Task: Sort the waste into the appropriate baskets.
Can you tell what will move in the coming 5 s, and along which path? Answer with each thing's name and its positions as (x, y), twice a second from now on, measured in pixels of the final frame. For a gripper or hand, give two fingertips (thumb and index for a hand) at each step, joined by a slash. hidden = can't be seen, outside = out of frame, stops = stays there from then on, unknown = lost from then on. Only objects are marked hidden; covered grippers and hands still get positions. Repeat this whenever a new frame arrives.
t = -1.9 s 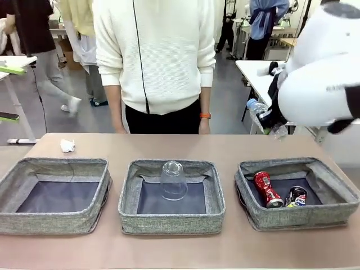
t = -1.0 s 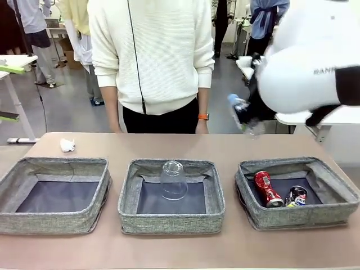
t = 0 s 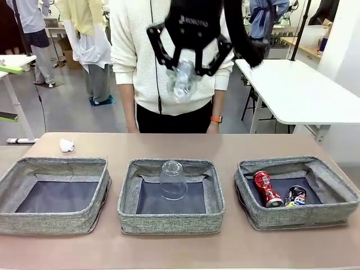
clear plastic bottle with blue cap: (182, 82) (176, 65) (176, 63) (176, 64) (175, 64) (175, 64) (175, 64) (181, 71) (215, 136) (218, 162) (210, 160)
hand on the right: (205, 145)/(209, 155) (208, 147)/(212, 156) (208, 146)/(212, 156) (207, 145)/(211, 155) (201, 132)/(202, 139) (186, 120)/(187, 132) (177, 124)/(183, 140) (175, 125)/(182, 142) stops
robot's right gripper: (186, 96)/(174, 93) (179, 76)/(166, 73) (179, 78)/(166, 75) (179, 78)/(166, 75) (179, 78)/(166, 75) (179, 78)/(166, 75) (179, 78)/(166, 75) (180, 80)/(168, 77) (227, 153)/(218, 152) (220, 172)/(211, 171) (220, 169)/(193, 162)

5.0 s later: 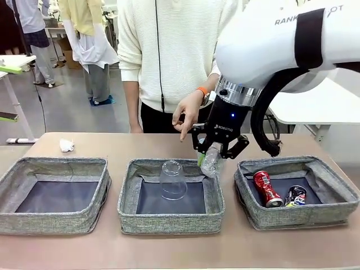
clear plastic bottle with blue cap: (210, 160) (191, 201) (162, 200) stops
hand on the left: (143, 139)/(139, 148) (143, 139)/(139, 148) (142, 140)/(137, 149) (139, 140)/(135, 149) (137, 140)/(132, 149) (134, 140)/(129, 150) (140, 137)/(135, 146) (138, 128)/(130, 133) (113, 116)/(90, 119) (107, 118)/(81, 120) (107, 119)/(80, 121)
hand on the right: (173, 124)/(182, 141) (175, 125)/(184, 143) (178, 121)/(184, 136) (185, 129)/(190, 142) (192, 138)/(196, 149) (197, 143)/(201, 153) (207, 147)/(211, 156) (215, 150)/(218, 159) stops
robot's left gripper: (21, 73)/(17, 115) (21, 73)/(17, 115) (21, 73)/(17, 115) (21, 73)/(17, 115) (21, 73)/(17, 115) (21, 73)/(17, 115) (21, 73)/(17, 115) (21, 73)/(17, 115) (21, 73)/(17, 115) (27, 83)/(15, 120) (28, 120)/outside
robot's right gripper: (220, 169)/(193, 162) (222, 166)/(193, 156) (218, 168)/(186, 151) (278, 128)/(261, 81) (351, 128)/outside (331, 138)/(336, 93) stops

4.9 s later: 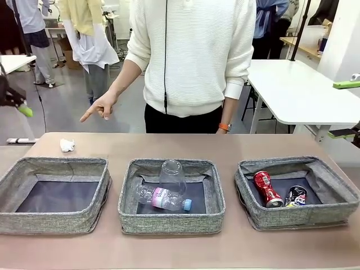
robot's left gripper: (30, 113)/outside (26, 124)/outside (28, 126)/outside (40, 124)/(12, 124) (53, 133)/(28, 132) (56, 130)/(31, 129) (60, 116)/(37, 113) (67, 125)/(45, 121) (75, 132)/(55, 130) (74, 134)/(54, 133) (73, 134)/(53, 133)

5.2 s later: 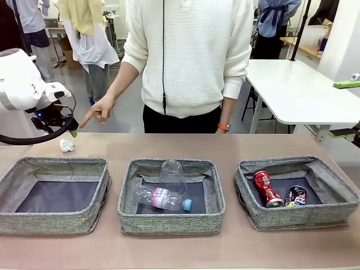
crumpled white paper: (67, 146) (67, 146) (67, 146) (67, 146) (67, 146) (64, 141) (57, 137) (57, 140) (93, 113) (159, 89) (170, 64)
hand on the left: (104, 123)/(80, 127) (105, 123)/(80, 127) (105, 123)/(81, 127) (105, 122)/(81, 126) (105, 121)/(82, 126) (108, 122)/(87, 126) (121, 124)/(115, 127) (136, 137)/(131, 146) (126, 140)/(121, 150) (125, 141)/(120, 150) (130, 140)/(125, 150)
hand on the right: (211, 151)/(215, 160) (211, 151)/(215, 160) (211, 151)/(215, 160) (211, 150)/(214, 159) (211, 150)/(214, 159) (211, 150)/(214, 159) (209, 149)/(212, 158) (200, 146)/(204, 155) (192, 143)/(196, 152) (192, 144)/(196, 154) (197, 145)/(201, 155)
robot's left gripper: (74, 136)/(54, 135) (72, 137)/(59, 137) (69, 139)/(62, 138) (66, 140)/(66, 140) (66, 140)/(65, 140) (61, 131)/(61, 131) (56, 128)/(56, 128) (56, 131)/(56, 131) (86, 105)/(86, 105) (156, 78)/(155, 78) (167, 55)/(166, 55)

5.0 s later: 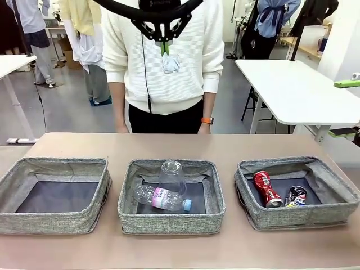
crumpled white paper: (170, 64) (172, 64) (175, 54) (179, 40) (179, 43) (179, 43) (179, 43) (179, 44) (139, 82) (89, 130) (52, 176)
hand on the left: (130, 140)/(125, 150) (144, 139)/(139, 148) (147, 138)/(142, 147) (148, 137)/(142, 147) (147, 137)/(142, 147) (145, 124)/(139, 127) (125, 126)/(110, 131) (105, 127)/(81, 136) (101, 128)/(76, 137) stops
hand on the right: (197, 145)/(201, 155) (208, 147)/(211, 157) stops
robot's left gripper: (167, 55)/(166, 55) (168, 55)/(167, 55) (172, 46)/(171, 46) (175, 31)/(174, 31) (175, 34)/(175, 34) (175, 34)/(175, 34) (175, 34)/(175, 34) (175, 34)/(175, 34) (126, 71)/(125, 71) (39, 148)/(39, 148) (55, 155)/(30, 159)

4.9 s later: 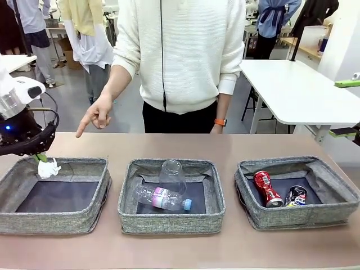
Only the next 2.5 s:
crumpled white paper: (48, 169) (67, 205) stops
hand on the left: (102, 128)/(77, 137) (101, 128)/(77, 138) (127, 120)/(125, 126) (133, 135)/(129, 144) (128, 140)/(123, 149) (132, 140)/(127, 149)
hand on the right: (208, 147)/(212, 156) (208, 147)/(211, 156) (204, 147)/(208, 156) (193, 144)/(197, 154) (190, 145)/(194, 154) (194, 146)/(198, 156)
robot's left gripper: (49, 158)/(35, 160) (58, 145)/(34, 149) (77, 111)/(51, 128) (30, 71)/(33, 109) (39, 74)/(39, 110) (36, 73)/(35, 110)

